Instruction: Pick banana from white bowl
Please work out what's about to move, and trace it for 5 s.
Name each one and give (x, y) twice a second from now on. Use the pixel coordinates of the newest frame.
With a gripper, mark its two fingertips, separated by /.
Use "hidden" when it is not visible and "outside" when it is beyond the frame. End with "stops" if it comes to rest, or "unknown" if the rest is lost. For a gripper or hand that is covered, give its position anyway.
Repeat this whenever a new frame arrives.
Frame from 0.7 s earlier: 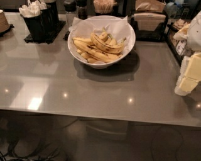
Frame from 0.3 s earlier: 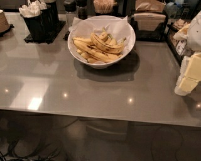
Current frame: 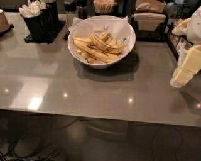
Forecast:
robot gripper with cream fingers: (175, 85)/(173, 32) (155, 64)/(156, 19) (142, 54)/(145, 16) (133, 50)/(137, 16) (125, 48)/(130, 17) (117, 46)/(123, 17) (110, 45)/(117, 17) (108, 43)/(114, 23) (108, 42)/(112, 25) (106, 44)/(111, 28) (106, 45)/(110, 29)

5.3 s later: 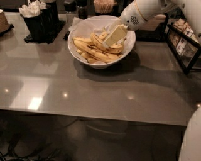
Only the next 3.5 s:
spotted yellow banana: (107, 46) (107, 46) (107, 46) (107, 46) (106, 46) (111, 43) (116, 41) (118, 41)
robot gripper with cream fingers: (105, 47)/(109, 30) (105, 48)/(109, 33) (105, 50)/(110, 34) (106, 50)/(108, 39) (106, 51)/(107, 41) (109, 46)/(110, 38) (113, 43)/(114, 35) (117, 43)/(117, 35)

